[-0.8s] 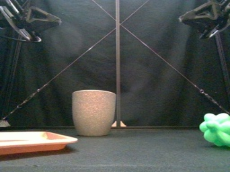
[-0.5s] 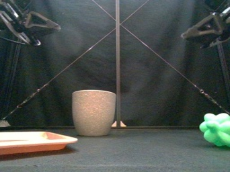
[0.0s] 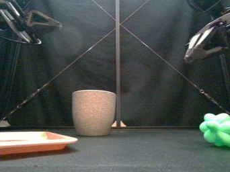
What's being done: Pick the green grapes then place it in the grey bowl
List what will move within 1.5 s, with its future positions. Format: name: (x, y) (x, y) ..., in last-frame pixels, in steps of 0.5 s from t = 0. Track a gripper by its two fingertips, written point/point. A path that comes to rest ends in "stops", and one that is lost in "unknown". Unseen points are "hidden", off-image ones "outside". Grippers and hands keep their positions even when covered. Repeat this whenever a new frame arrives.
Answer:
green grapes: (220, 130) (220, 130) (220, 130) (214, 131)
right gripper: (185, 60)/(189, 62) (173, 77)/(178, 81) (213, 111)/(219, 110) (216, 130)/(229, 129)

